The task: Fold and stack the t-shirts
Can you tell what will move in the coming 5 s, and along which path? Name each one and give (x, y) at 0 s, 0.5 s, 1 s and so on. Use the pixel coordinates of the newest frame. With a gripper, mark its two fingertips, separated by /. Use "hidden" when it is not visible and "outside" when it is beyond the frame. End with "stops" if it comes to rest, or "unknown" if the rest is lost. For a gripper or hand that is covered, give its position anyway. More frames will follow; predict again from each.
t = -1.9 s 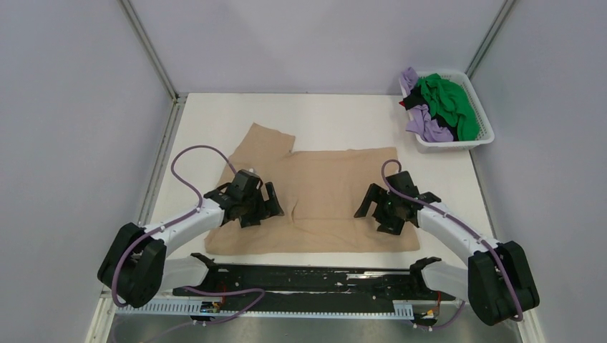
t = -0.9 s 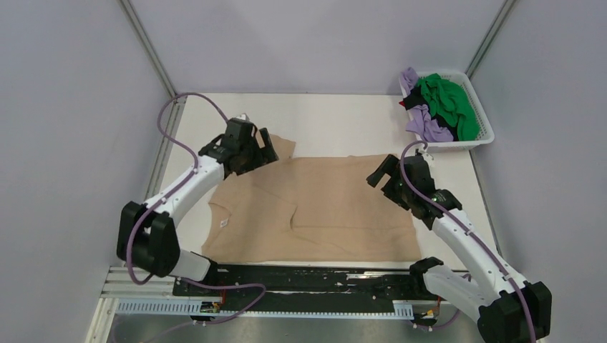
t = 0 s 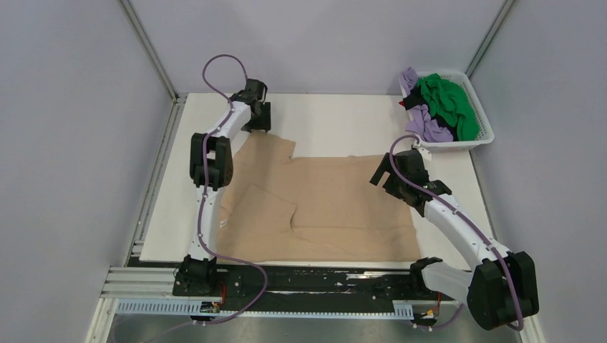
tan t-shirt: (308, 205) (308, 205) (309, 205) (309, 206) (309, 205) (309, 206) (311, 209) (312, 218) (312, 224) stops
robot's left gripper: (252, 131)/(267, 131) (259, 133)/(259, 133) (259, 140)/(259, 140) (261, 138)/(261, 138) (262, 128)/(262, 128) (261, 133)/(261, 133) (259, 152)/(259, 152) (248, 175)/(248, 175) (234, 194)/(234, 194) (238, 221)/(238, 221) (228, 239)/(256, 231)
robot's right gripper: (373, 178)/(398, 191) (377, 182)/(401, 194) (382, 151)/(403, 163) (383, 148)/(400, 154) (386, 152)/(399, 157) (395, 156)/(395, 156) (393, 171)/(394, 171) (397, 182)/(398, 183) (399, 191)/(400, 191) (399, 199)/(400, 199) (396, 195)/(424, 209)

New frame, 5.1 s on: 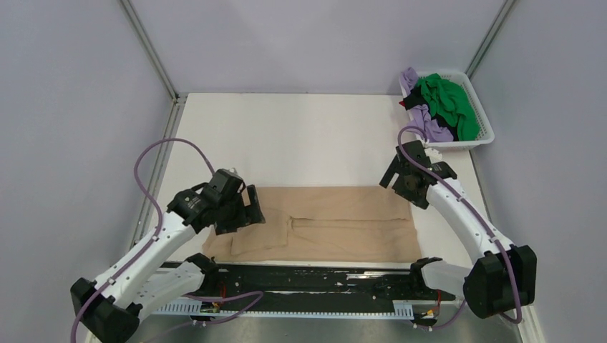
tan t-shirt: (312, 225) (315, 216) (325, 186) (322, 171) (322, 170) (322, 170) (322, 170) (322, 170) (322, 170) (319, 167) (316, 163)
robot's left gripper: (238, 229)/(264, 221) (259, 209)/(278, 193) (287, 133)/(301, 117) (318, 107)/(323, 91) (322, 106)/(332, 93) (309, 120)/(329, 117) (279, 231)/(299, 229) (281, 245)/(292, 243) (293, 241)/(293, 241) (289, 249)/(289, 249) (295, 216)/(295, 216)
robot's right gripper: (387, 187)/(414, 202) (356, 191)/(380, 202) (343, 199)/(366, 208) (306, 211)/(329, 213) (316, 191)/(341, 192) (363, 198)/(386, 209) (361, 220)/(379, 231) (363, 226)/(374, 233) (363, 231)/(365, 233) (355, 242)/(356, 242) (348, 208)/(348, 208)

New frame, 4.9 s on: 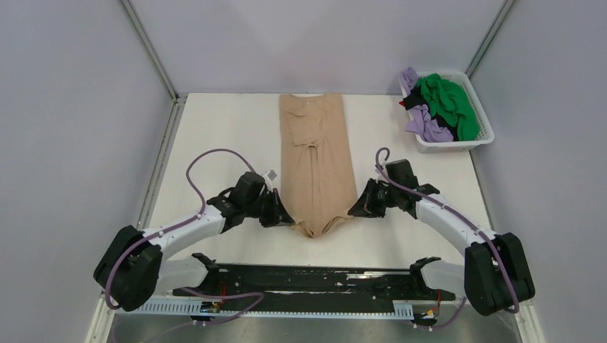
tan t-shirt: (316, 164) (316, 153) (316, 146) (316, 144) (316, 144) (316, 144) (316, 144) (316, 145) (309, 170) (302, 177) (302, 172)
robot's left gripper: (294, 222)/(294, 222) (290, 171)/(290, 171) (288, 151)/(288, 151) (288, 148)/(290, 147) (274, 147)/(291, 138) (272, 195)/(290, 187) (285, 191)/(292, 187) (288, 187)/(288, 187) (278, 221)/(278, 221) (264, 207)/(264, 207) (263, 173)/(263, 173)
robot's right gripper: (349, 213)/(349, 213) (349, 171)/(350, 171) (350, 152)/(351, 153) (348, 147)/(353, 150) (348, 141)/(365, 154) (350, 170)/(369, 182) (347, 179)/(361, 188) (351, 187)/(352, 187) (348, 215)/(349, 215) (339, 187)/(339, 187) (341, 168)/(342, 169)

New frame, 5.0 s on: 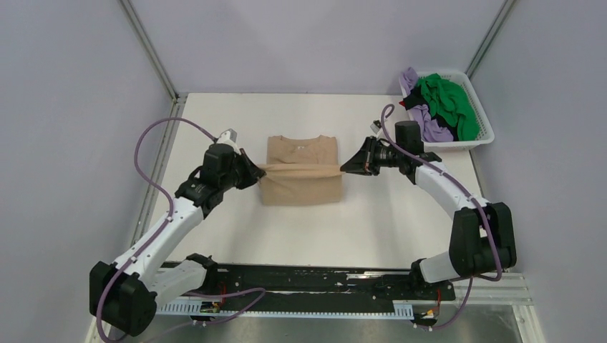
tan t-shirt: (302, 171) (303, 169) (303, 163) (300, 158) stops
robot's left gripper: (263, 172)/(263, 172) (264, 158)/(264, 158) (266, 142)/(266, 142) (262, 134)/(271, 128) (264, 135)/(280, 125) (274, 164)/(290, 155) (271, 166)/(288, 157) (271, 132)/(287, 124) (272, 135)/(288, 125) (253, 153)/(273, 144) (268, 169)/(283, 163)
robot's right gripper: (342, 168)/(342, 168) (341, 153)/(342, 153) (341, 139)/(341, 139) (338, 127)/(342, 130) (331, 127)/(343, 138) (314, 125)/(327, 134) (313, 123)/(326, 134) (311, 140)/(323, 147) (316, 166)/(329, 176) (342, 147)/(358, 154) (355, 162)/(374, 171)

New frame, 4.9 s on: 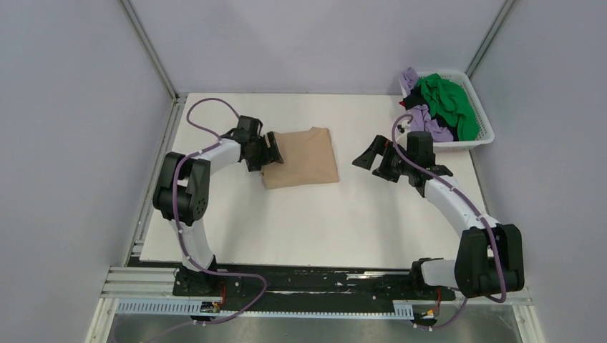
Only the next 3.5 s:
tan t-shirt: (300, 158) (299, 154) (265, 141) (237, 130) (221, 124) (210, 121) stops
robot's left gripper: (265, 168)/(283, 161) (276, 162)/(276, 162) (229, 141)/(229, 141) (202, 122)/(202, 122) (178, 118)/(189, 118) (174, 116)/(197, 112) (227, 147)/(251, 141) (236, 183)/(259, 179)
robot's right gripper: (354, 162)/(372, 171) (363, 164)/(384, 175) (381, 163)/(404, 174) (389, 163)/(414, 175) (390, 164)/(415, 177) (390, 164)/(414, 177) (385, 164)/(407, 178) (382, 178)/(403, 193)

